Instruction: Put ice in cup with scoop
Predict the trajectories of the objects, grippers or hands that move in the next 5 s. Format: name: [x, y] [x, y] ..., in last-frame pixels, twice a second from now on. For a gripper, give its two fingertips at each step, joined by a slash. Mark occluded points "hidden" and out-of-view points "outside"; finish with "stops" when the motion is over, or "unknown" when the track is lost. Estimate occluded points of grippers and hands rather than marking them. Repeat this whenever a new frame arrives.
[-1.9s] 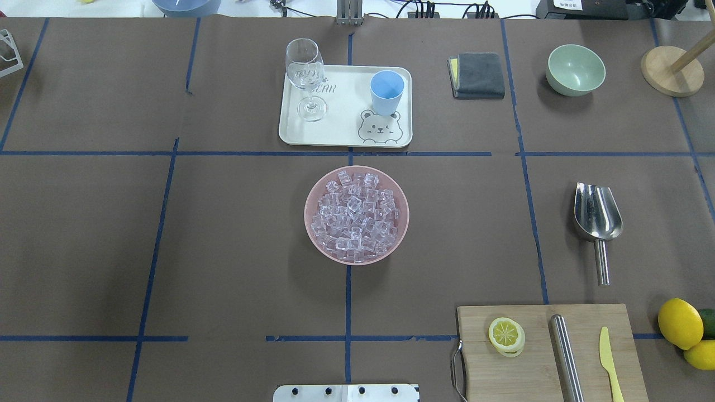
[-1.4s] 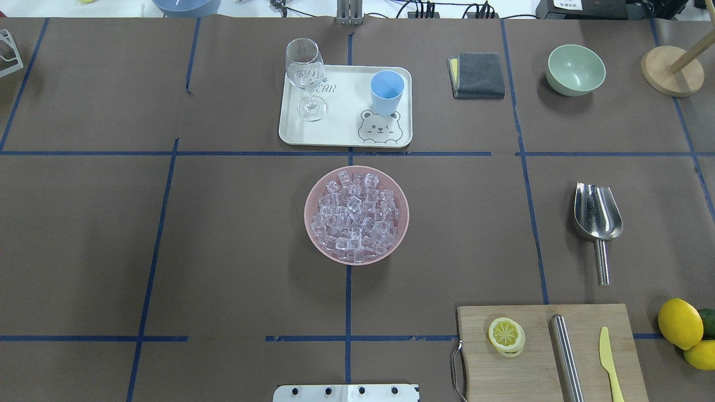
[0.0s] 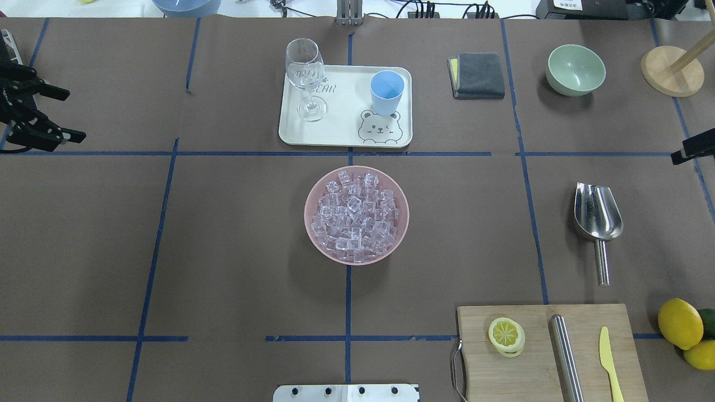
metal scoop: [598, 222] [598, 222] [598, 222] [598, 222] [598, 222] [598, 220] [592, 195] [584, 159] [577, 146] [560, 137] [542, 129]
robot's left gripper: [69, 98]/[83, 137] [107, 118]/[115, 160] [118, 123]/[125, 165] [125, 129]/[131, 170] stops
robot's right gripper: [673, 162]/[712, 162] [613, 194]/[655, 201] [575, 246]/[618, 252] [576, 264]/[618, 269] [580, 268]/[609, 271] [588, 269]/[597, 270] [583, 246]/[592, 247] [570, 210]/[579, 211] [569, 194]/[578, 193] [571, 201]/[580, 197] [571, 180]/[581, 174]

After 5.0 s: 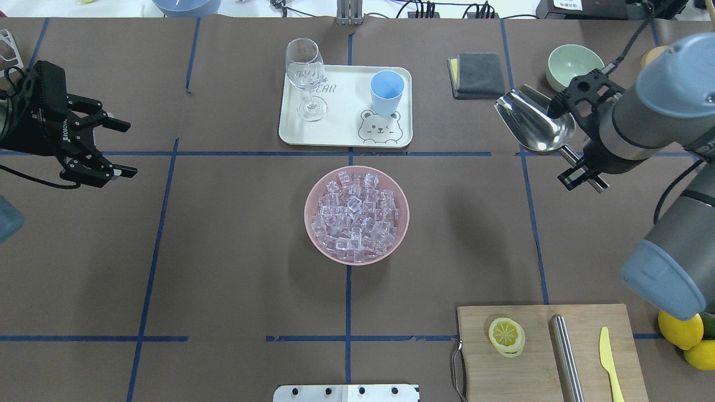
metal scoop: [544, 130] [520, 132] [497, 136] [485, 147] [479, 166] [468, 173] [457, 177] [452, 179] [447, 178] [441, 175] [436, 173]
robot's left gripper: [130, 130]/[136, 172] [130, 132]/[136, 174] [132, 134]/[137, 176] [177, 157]/[179, 199] [246, 179]/[249, 221] [280, 205]/[281, 246] [299, 202]/[301, 242] [303, 195]/[307, 235] [306, 196]/[310, 235] [308, 198]/[312, 238] [311, 204]/[314, 244]
robot's right gripper: [572, 182]/[581, 175] [557, 180]/[566, 172] [541, 177]/[548, 168] [530, 179]/[535, 169] [537, 185]/[539, 174] [528, 187]/[529, 175] [516, 185]/[516, 173] [514, 185]/[514, 173] [498, 182]/[497, 170] [486, 168]/[485, 156] [485, 164]/[483, 152]

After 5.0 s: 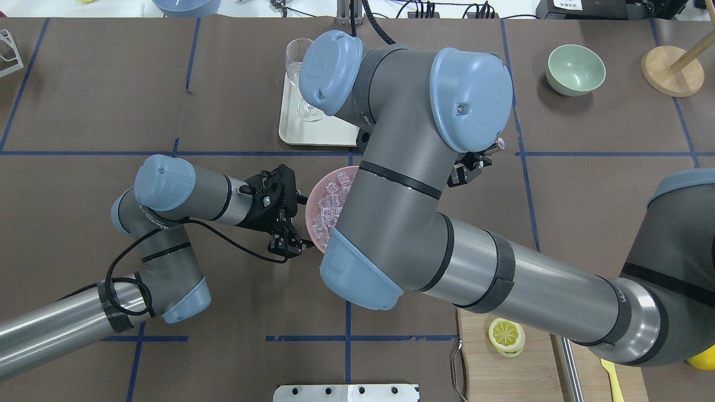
metal scoop: [436, 173] [434, 174] [428, 182] [411, 193] [399, 198] [395, 202] [392, 206] [389, 206] stops
robot's right gripper: [485, 164]/[483, 153] [485, 162]/[484, 150] [486, 166]/[484, 154] [470, 170]/[467, 159] [461, 171]/[458, 159] [455, 181]/[452, 170] [449, 185]/[446, 174] [443, 188]/[439, 177] [436, 188]/[433, 178] [439, 189]/[436, 179] [445, 191]/[442, 181]

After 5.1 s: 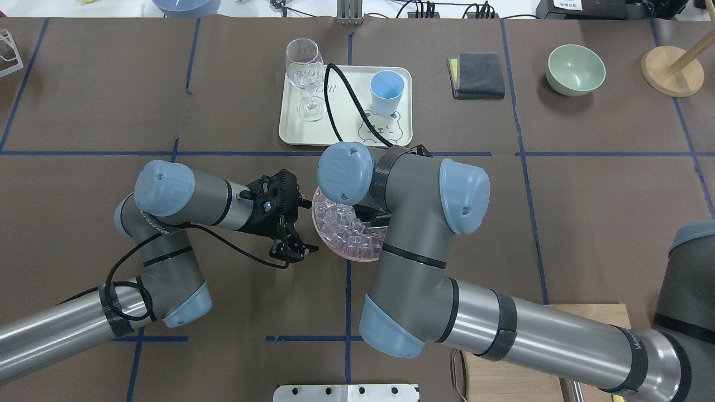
metal scoop: [384, 208] [385, 207] [389, 204] [391, 200] [391, 197] [391, 193] [390, 191] [392, 183] [395, 172] [409, 138] [429, 96]
robot's left gripper: [314, 208]/[317, 248] [315, 207]/[317, 248] [314, 206]/[317, 247] [314, 206]/[317, 247] [314, 205]/[316, 246] [314, 204]/[316, 245] [314, 204]/[317, 245] [314, 204]/[316, 245] [310, 203]/[313, 243] [282, 197]/[285, 238] [215, 147]/[226, 186]
robot's right gripper: [445, 192]/[442, 182] [442, 195]/[440, 185] [443, 199]/[441, 189] [441, 200]/[439, 190] [439, 200]/[438, 191] [439, 200]/[438, 190] [437, 199]/[436, 190] [435, 199]/[434, 189] [443, 181]/[442, 172] [455, 160]/[455, 151] [470, 134]/[472, 125]

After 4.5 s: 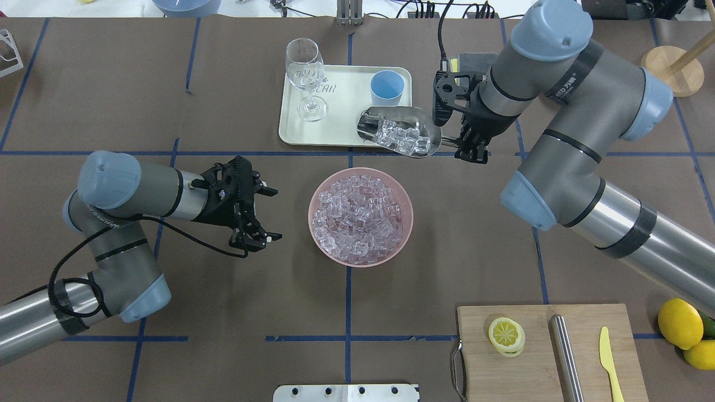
metal scoop: [411, 134] [431, 92] [439, 81] [445, 72] [445, 69] [437, 74] [428, 74] hidden hidden hidden hidden
robot's left gripper: [277, 195]/[281, 235] [206, 140]/[218, 179] [143, 97]/[164, 133] [89, 74]/[116, 108] [59, 76]/[88, 108] [44, 84]/[74, 113] [38, 90]/[69, 118] [37, 92]/[68, 120] stops
robot's right gripper: [457, 158]/[457, 149] [472, 132]/[474, 123] [492, 121]/[496, 113] [496, 115]/[500, 107] [488, 110]/[493, 102] [475, 115]/[480, 107] [470, 113]/[475, 105] [473, 116]/[478, 108] [487, 109]/[491, 101] [493, 96]/[496, 88] [499, 90]/[502, 81]

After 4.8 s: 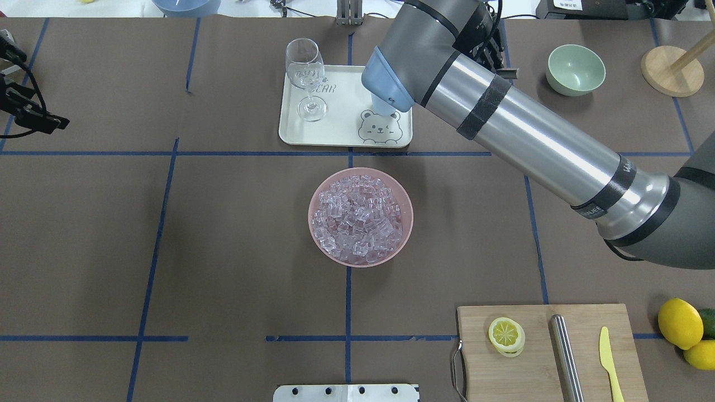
metal scoop: hidden hidden [460, 63] [474, 59] [517, 50] [560, 41] [588, 39] [633, 78] [669, 127] [660, 148] [640, 165]
robot's left gripper: [35, 96]/[65, 124] [34, 96]/[65, 124] [36, 99]/[66, 127] [36, 99]/[66, 127] [37, 98]/[67, 126] [39, 95]/[68, 123] [41, 88]/[71, 118] [33, 85]/[64, 114] [8, 99]/[43, 124] outside/[5, 118] outside
robot's right gripper: [497, 91]/[500, 82] [504, 83]/[507, 74] [521, 71]/[523, 62] [533, 65]/[534, 56] [567, 72]/[568, 63] [615, 79]/[619, 70] [640, 88]/[647, 81] [657, 131]/[666, 127] [686, 188]/[695, 186] [671, 206]/[681, 204] [640, 226]/[649, 225]

